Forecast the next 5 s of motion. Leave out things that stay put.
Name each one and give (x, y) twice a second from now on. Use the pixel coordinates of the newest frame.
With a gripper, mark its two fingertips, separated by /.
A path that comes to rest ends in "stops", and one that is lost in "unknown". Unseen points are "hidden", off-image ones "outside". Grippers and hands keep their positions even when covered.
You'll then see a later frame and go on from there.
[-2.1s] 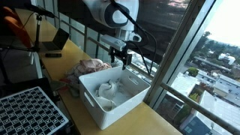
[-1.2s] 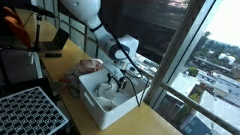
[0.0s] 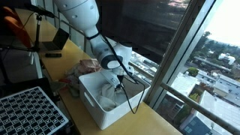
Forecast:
white towel: (108, 96) (124, 75) (108, 50) (81, 43) (68, 46) (70, 60) (71, 67) stops
small white sock: (110, 102) (112, 100) (112, 100) (112, 100) (112, 100) (112, 100) (112, 100) (112, 101) (113, 103) (114, 104) (115, 105)
gripper: (115, 91)/(114, 90) (126, 67)/(125, 66) (109, 40)/(108, 39) (78, 33)/(77, 32) (69, 37)/(68, 37) (73, 44)/(71, 43) (98, 48)/(91, 45) (123, 70)/(113, 63) (128, 91)/(118, 82) (127, 104)/(118, 94) (121, 104)/(112, 95)

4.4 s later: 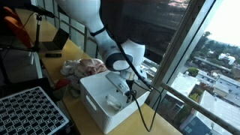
small white sock: (114, 104) (114, 105) (115, 106) (116, 107) (112, 103) (102, 82) (91, 65) (85, 60) (82, 63) (81, 65) (81, 66)
white plastic basket: (115, 99) (116, 99) (116, 100) (117, 100) (117, 100) (114, 97) (107, 92) stops
red and green plush toy: (67, 85) (68, 85) (68, 85) (68, 85) (68, 85) (67, 85) (62, 84) stops
gripper: (128, 101)/(118, 92) (122, 105)/(113, 96) (118, 106)/(109, 97) (114, 108)/(108, 103) (109, 102)/(108, 101) (101, 81)/(100, 80) (88, 62)/(88, 62) (83, 58)/(83, 58) (81, 63)/(77, 62) (84, 65)/(75, 61) (86, 63)/(76, 59)

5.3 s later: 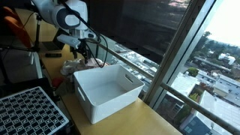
white towel: (71, 67) (71, 67) (71, 67) (70, 67) (68, 67) (66, 66) (63, 64) (61, 62) (68, 53) (75, 45) (82, 35)
small white sock: (81, 66) (81, 66) (81, 66) (81, 67) (79, 68) stops
pale pink garment: (90, 65) (90, 65) (90, 65) (90, 66) (85, 65) (81, 65) (77, 65) (73, 65) stops
black camera on mount: (39, 11) (39, 11) (39, 11) (39, 11) (39, 11) (37, 11) (34, 10) (32, 9) stops
gripper: (86, 63)/(76, 59) (88, 62)/(78, 58) (91, 58)/(81, 55) (91, 66)/(81, 63) (82, 68)/(76, 66) (66, 64)/(65, 64) (60, 62)/(60, 61) (71, 61)/(71, 61) (79, 49)/(78, 49) (81, 27)/(81, 27) (86, 2)/(85, 2)

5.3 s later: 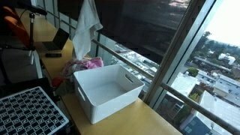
white towel: (86, 29) (93, 42) (94, 63) (92, 74) (91, 81) (91, 81) (91, 81) (92, 80) (93, 80) (93, 80) (93, 78)
bright pink garment: (91, 63) (91, 63) (91, 63) (91, 63) (91, 63) (91, 63) (92, 63) (92, 63) (92, 63) (92, 62) (91, 58)
gripper: outside (98, 7)/(97, 7) (98, 40)/(97, 40) (91, 62)/(89, 61) (81, 62)/(74, 59) (80, 58)/(70, 56) (88, 59)/(78, 57) (87, 72)/(78, 68) (86, 74)/(80, 71) (83, 71)/(81, 70) (82, 64)/(81, 64)

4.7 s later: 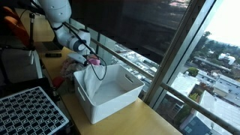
white towel: (93, 80) (93, 77) (93, 72) (92, 63) (92, 65) (91, 74) (90, 82) (88, 87) stops
pale pink garment: (71, 67) (70, 65) (70, 64) (71, 64) stops
bright pink garment: (91, 62) (91, 56) (94, 43) (99, 30) (104, 33) (108, 50) (106, 69) (101, 85) (102, 87) (102, 88) (103, 89)
gripper: (82, 70)/(81, 69) (82, 60)/(82, 60) (86, 47)/(85, 47) (90, 35)/(89, 35) (94, 37)/(94, 37) (96, 56)/(96, 56) (97, 70)/(96, 69) (97, 73)/(91, 69) (89, 57)/(80, 54) (80, 48)/(71, 47) (90, 56)/(81, 54)

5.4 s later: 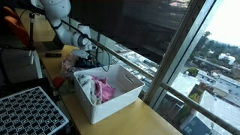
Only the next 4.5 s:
pale pink garment: (72, 63) (69, 66) (67, 64) (65, 62) (64, 61) (66, 60) (68, 60) stops
lavender patterned garment: (75, 73) (75, 74) (74, 71) (73, 67) (76, 62) (83, 54) (89, 46) (97, 39) (100, 50) (102, 57)
dark navy garment: (89, 65) (89, 67) (88, 66) (87, 64) (88, 60) (92, 54) (95, 47) (100, 43) (107, 47) (110, 51)
gripper: (91, 67)/(83, 64) (88, 76)/(80, 72) (83, 73)/(80, 72) (78, 67)/(77, 66) (80, 59)/(79, 59) (88, 48)/(86, 48) (94, 38)/(93, 38) (105, 30)/(104, 30) (110, 38)/(109, 38) (110, 48)/(109, 47)

